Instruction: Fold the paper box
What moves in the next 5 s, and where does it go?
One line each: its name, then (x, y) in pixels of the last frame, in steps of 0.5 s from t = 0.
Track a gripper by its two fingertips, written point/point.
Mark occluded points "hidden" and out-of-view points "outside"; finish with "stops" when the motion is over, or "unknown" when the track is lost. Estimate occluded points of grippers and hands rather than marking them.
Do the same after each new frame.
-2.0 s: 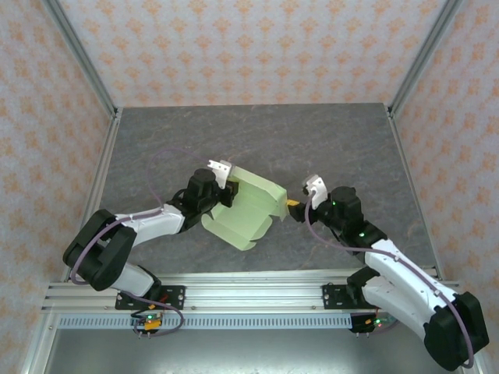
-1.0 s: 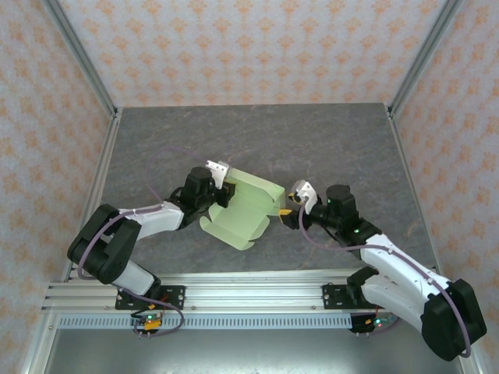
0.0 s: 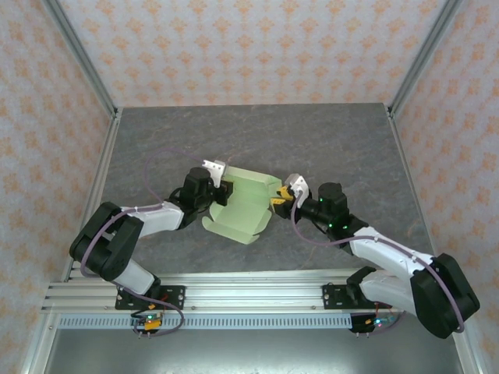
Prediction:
light green paper box: (242, 204) (242, 203) (241, 204) (239, 205) (238, 204) (233, 201) (234, 199) (235, 199) (233, 199) stops
robot's left gripper: (231, 183)/(232, 183) (231, 183)/(232, 183) (229, 184)/(230, 184) (228, 182)/(228, 182) (228, 180)/(229, 181) (221, 179)/(222, 179) (215, 180)/(216, 180) (213, 182)/(214, 182) (207, 182)/(209, 182) (205, 185)/(206, 184) (204, 185)/(205, 185)
robot's right gripper: (271, 200)/(277, 192) (271, 197)/(277, 190) (263, 201)/(267, 195) (280, 196)/(289, 185) (272, 199)/(278, 191) (255, 194)/(261, 187) (252, 183)/(261, 178) (254, 168)/(259, 167) (251, 168)/(263, 167) (245, 169)/(256, 166) (248, 168)/(253, 167)

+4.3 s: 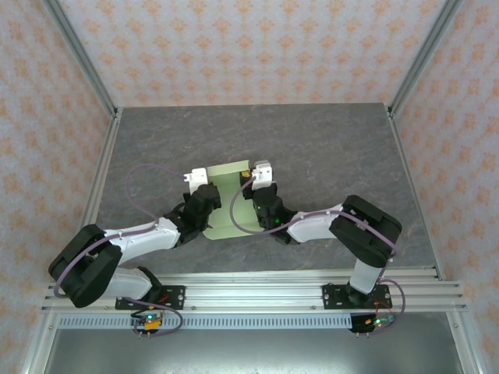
light green paper box: (232, 200) (232, 201) (232, 201) (230, 205) (228, 203) (225, 202) (227, 203) (230, 205) (235, 207) stops
robot's left gripper: (206, 183)/(207, 183) (204, 184)/(205, 184) (206, 185)/(208, 185) (205, 187)/(207, 187) (201, 185)/(203, 185) (197, 185)/(198, 185) (196, 185)/(197, 185) (208, 183)/(209, 183) (221, 179)/(222, 179) (221, 181)/(223, 181) (224, 184)/(225, 184)
robot's right gripper: (246, 168)/(260, 166) (245, 166)/(255, 165) (253, 168)/(254, 168) (250, 178)/(262, 176) (247, 181)/(260, 176) (249, 189)/(262, 178) (249, 187)/(262, 176) (252, 193)/(265, 175) (258, 204)/(269, 186) (261, 205)/(268, 191) (261, 201)/(266, 194)

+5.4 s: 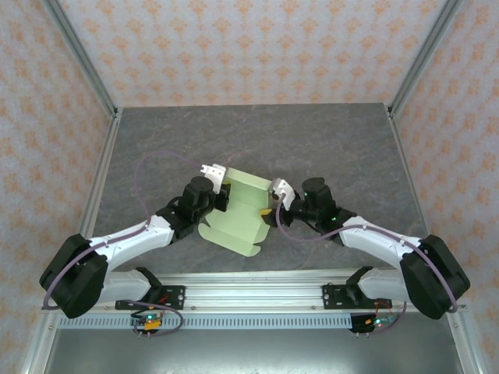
robot's left gripper: (226, 182)/(227, 183) (226, 182)/(227, 183) (224, 181)/(225, 182) (225, 184)/(226, 184) (225, 186)/(226, 186) (224, 186)/(226, 187) (239, 180)/(240, 181) (236, 190)/(239, 194) (235, 178)/(241, 184) (203, 180)/(217, 183) (173, 202)/(198, 193)
robot's right gripper: (260, 211)/(268, 197) (263, 210)/(268, 201) (260, 209)/(266, 199) (259, 209)/(268, 193) (259, 200)/(266, 189) (259, 204)/(268, 188) (286, 185)/(306, 174) (308, 185)/(330, 184) (286, 189)/(305, 184) (256, 185)/(277, 182) (246, 197)/(266, 195)

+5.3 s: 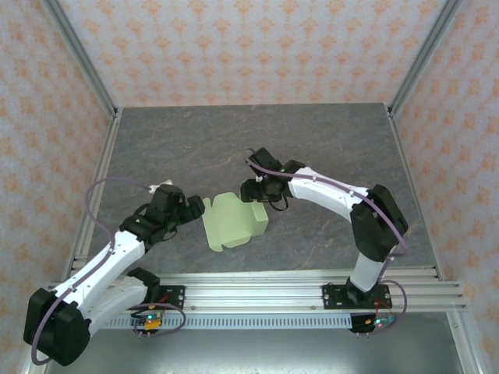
light green paper box: (234, 217) (242, 211) (241, 201) (239, 199) (245, 198) (250, 198) (256, 197) (261, 199) (266, 206) (260, 199) (262, 197)
robot's left gripper: (174, 213)/(197, 203) (185, 215)/(208, 206) (201, 212)/(219, 204) (211, 203)/(217, 201) (220, 191)/(221, 191) (226, 185)/(226, 185) (236, 185)/(236, 185) (245, 184)/(245, 184) (244, 189)/(244, 189) (241, 184)/(242, 184) (246, 184)/(246, 184)
robot's right gripper: (246, 196)/(262, 196) (256, 197)/(268, 200) (258, 193)/(268, 198) (257, 194)/(265, 200) (262, 193)/(277, 201) (286, 187)/(303, 188) (282, 196)/(292, 188) (282, 198)/(288, 191) (277, 200)/(285, 192) (279, 198)/(286, 191) (281, 195)/(287, 189)

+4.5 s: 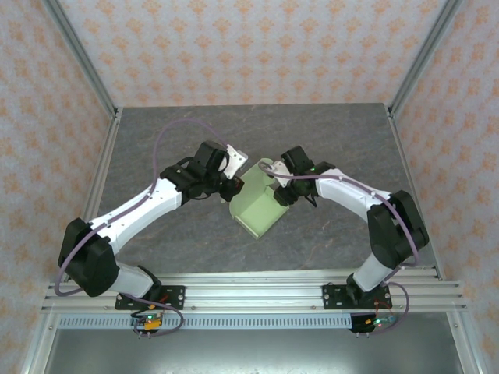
light green paper box: (260, 199) (262, 197) (265, 195) (267, 192) (269, 192) (270, 192) (272, 189) (280, 172) (282, 162) (274, 165) (270, 169)
robot's left gripper: (241, 184)/(242, 184) (246, 184)/(246, 184) (249, 181)/(250, 181) (254, 180)/(254, 180) (254, 180)/(255, 180) (252, 179)/(253, 179) (234, 185)/(247, 184) (222, 194)/(240, 190) (241, 188)/(256, 188) (247, 179)/(257, 180) (246, 180)/(253, 180)
robot's right gripper: (279, 198)/(286, 191) (281, 195)/(287, 189) (281, 199)/(287, 193) (281, 197)/(287, 189) (280, 192)/(288, 182) (281, 191)/(286, 186) (287, 192)/(290, 190) (301, 169)/(303, 168) (299, 157)/(301, 157) (287, 166)/(288, 165) (284, 170)/(286, 170)

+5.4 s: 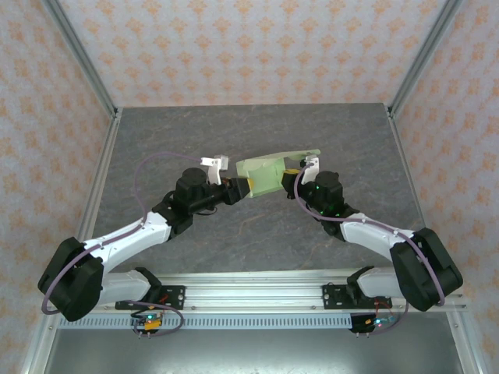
robot's left gripper: (245, 181)/(251, 182) (241, 182)/(251, 183) (242, 182)/(249, 182) (232, 176)/(239, 175) (236, 181)/(242, 177) (237, 180)/(243, 177) (237, 182)/(243, 179) (237, 183)/(243, 180) (237, 183)/(243, 180) (235, 187)/(242, 184) (234, 187)/(240, 184)
robot's right gripper: (283, 172)/(286, 172) (284, 173)/(284, 173) (283, 177)/(291, 174) (292, 177)/(306, 177) (283, 183)/(289, 189) (283, 181)/(289, 186) (283, 180)/(289, 186) (279, 179)/(285, 181) (273, 181)/(280, 182) (270, 173)/(279, 174) (265, 177)/(273, 179)

